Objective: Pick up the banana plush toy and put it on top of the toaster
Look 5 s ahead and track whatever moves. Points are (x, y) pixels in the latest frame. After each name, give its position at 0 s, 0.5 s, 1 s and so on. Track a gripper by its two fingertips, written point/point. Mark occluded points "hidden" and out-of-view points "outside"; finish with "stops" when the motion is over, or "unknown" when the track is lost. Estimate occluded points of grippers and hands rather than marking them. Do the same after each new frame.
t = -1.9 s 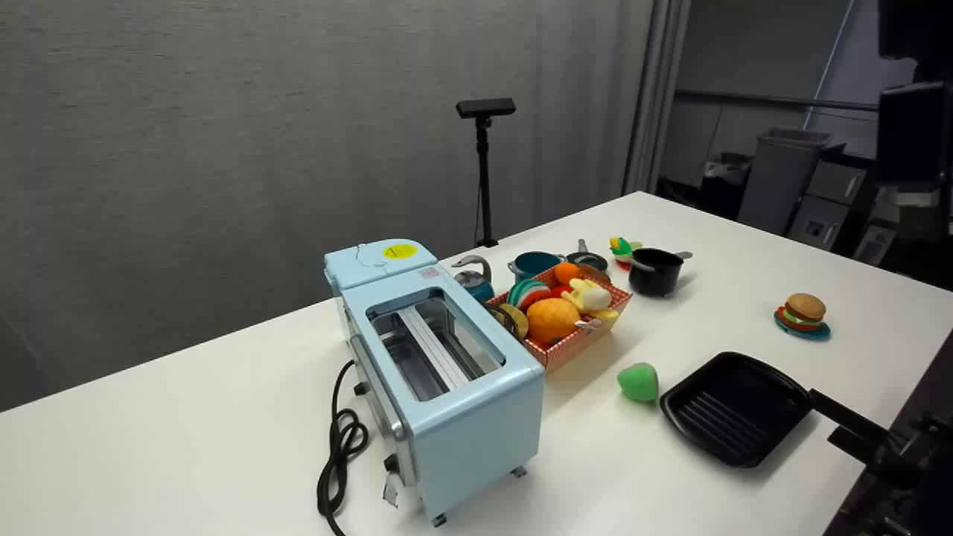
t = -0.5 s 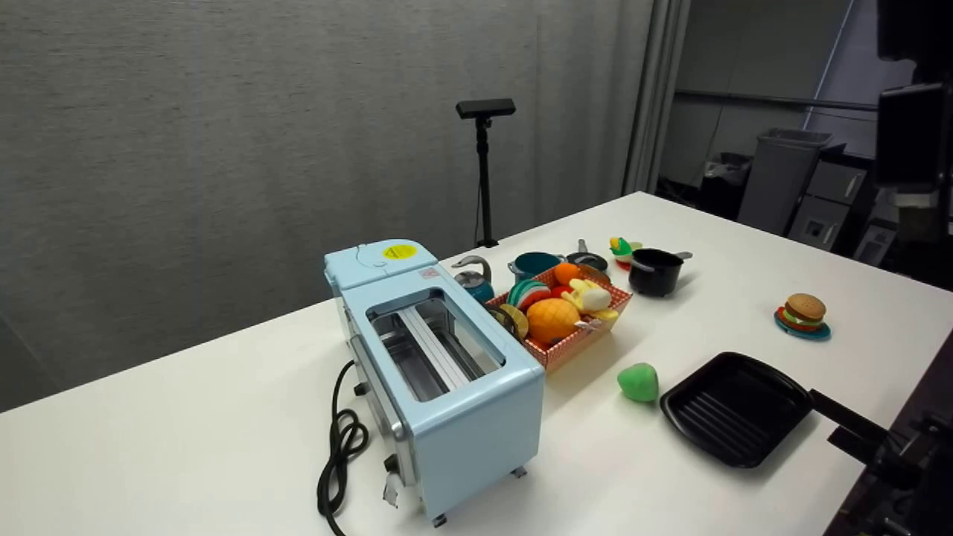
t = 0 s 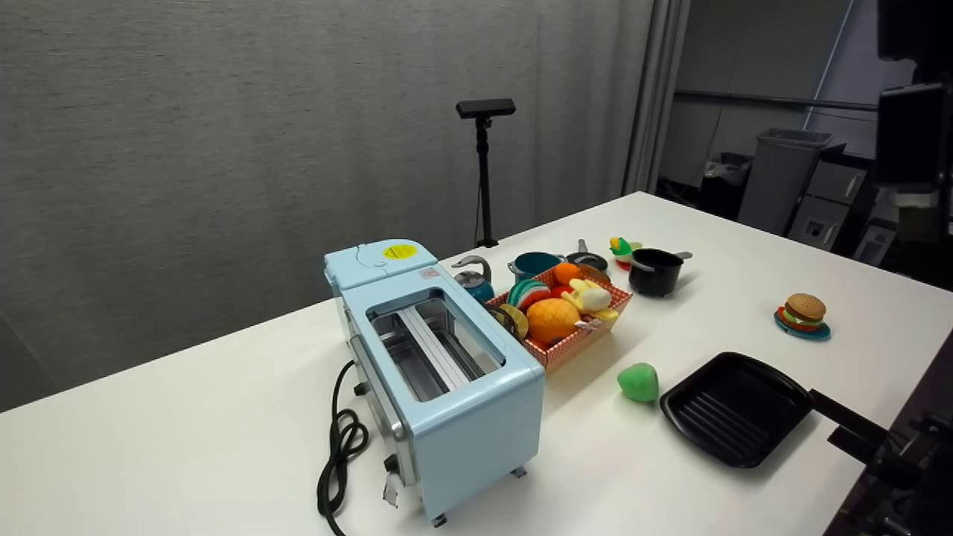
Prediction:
gripper: outside/(925, 235) outside/(925, 235) outside/(925, 235) (950, 189)/(896, 236) (879, 192)/(824, 232) (826, 189)/(775, 223) (768, 187)/(727, 218) (699, 206)/(668, 235) (658, 216)/(631, 245) (647, 216)/(623, 248) (649, 220)/(625, 251)

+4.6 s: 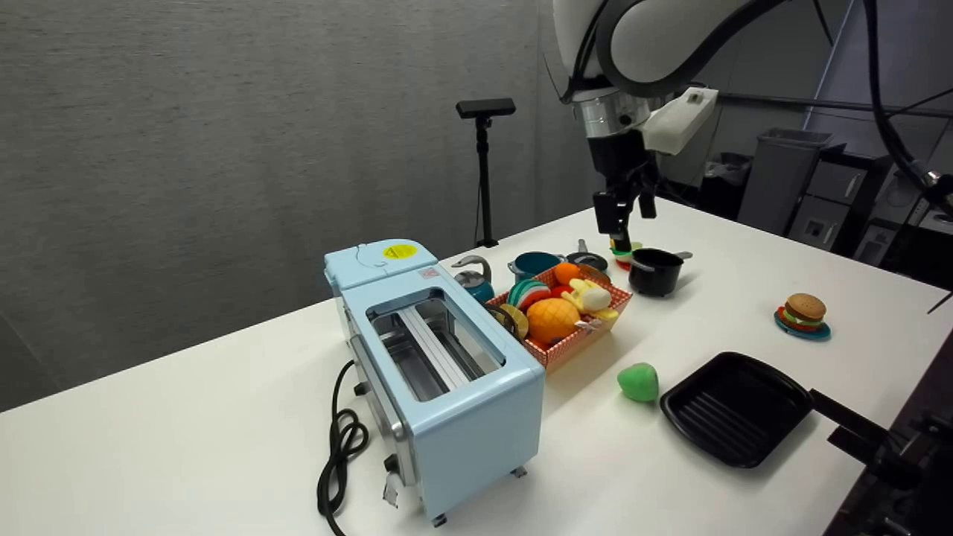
gripper: (648, 218)/(624, 249) (649, 220)/(625, 251) (624, 229)/(602, 259) (611, 252)/(594, 280) (609, 260)/(592, 286) (605, 270)/(588, 295) (606, 280)/(589, 305) (608, 281)/(590, 305) (608, 288)/(592, 308) (603, 299)/(597, 306) (593, 298)/(591, 300)

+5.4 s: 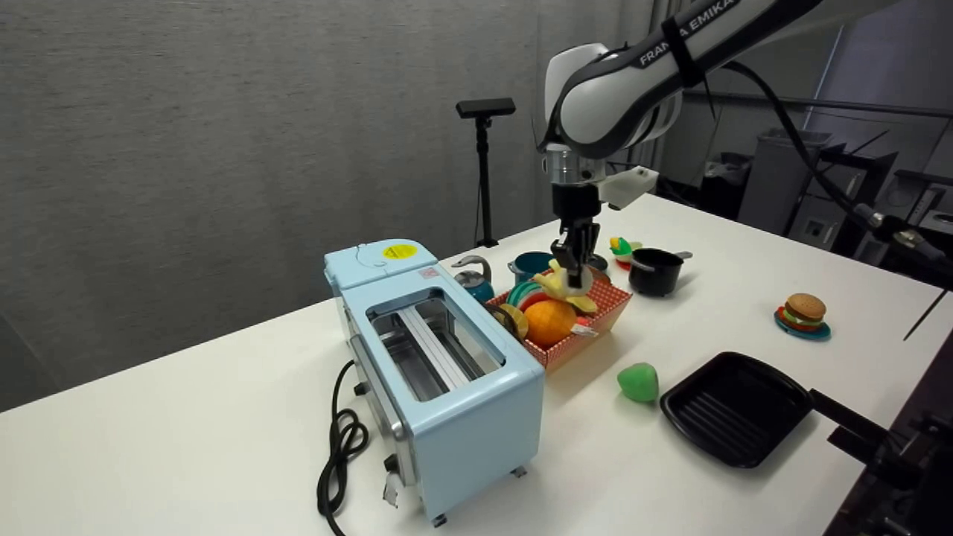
banana plush toy: (566, 286) (558, 272) (551, 275) (538, 284) (525, 293) (512, 299) (498, 297) (491, 302) (491, 313) stops
gripper: (578, 285)/(576, 287) (572, 269)/(570, 271) (568, 272)/(566, 274) (554, 284)/(552, 287) (542, 287)/(540, 290) (526, 293)/(525, 296) (514, 281)/(512, 284) (502, 295)/(500, 300) (510, 282)/(498, 308) (514, 263)/(497, 299) (515, 264)/(498, 300)

